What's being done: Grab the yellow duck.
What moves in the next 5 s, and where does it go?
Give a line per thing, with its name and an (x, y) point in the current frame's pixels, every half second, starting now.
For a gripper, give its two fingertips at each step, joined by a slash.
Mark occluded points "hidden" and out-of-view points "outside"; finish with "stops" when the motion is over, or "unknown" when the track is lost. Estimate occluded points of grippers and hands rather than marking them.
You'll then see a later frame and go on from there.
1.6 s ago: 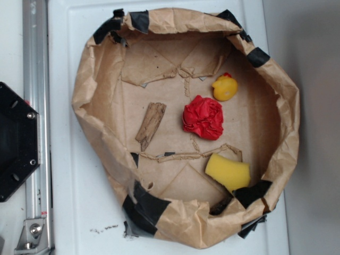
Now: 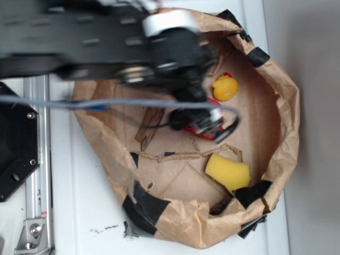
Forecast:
red crumpled paper ball: (203, 118) (203, 118) (203, 118) (203, 118) (203, 118) (203, 118) (203, 118) (199, 119) (188, 122) (186, 124) (186, 125)
black robot gripper: (214, 122)/(208, 57) (224, 112)/(220, 56) (226, 110)/(222, 55) (228, 107)/(224, 56) (232, 103)/(227, 57) (233, 100)/(227, 60) (235, 99)/(229, 63) (235, 102)/(229, 67) (222, 111)/(216, 74) (220, 112)/(214, 74) (224, 110)/(218, 69)

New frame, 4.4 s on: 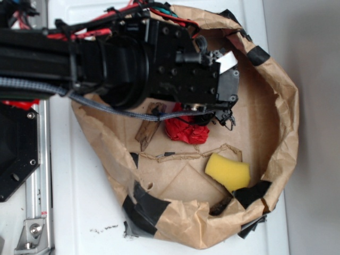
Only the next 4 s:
yellow rubber duck: hidden hidden hidden (219, 80) (220, 80) (204, 89) hidden hidden (179, 106)
black robot gripper: (219, 112)/(214, 74) (222, 111)/(216, 71) (231, 105)/(226, 63) (230, 94)/(225, 68) (230, 91)/(226, 69) (216, 103)/(211, 75) (193, 122)/(187, 86) (188, 126)/(181, 88) (192, 131)/(184, 84)

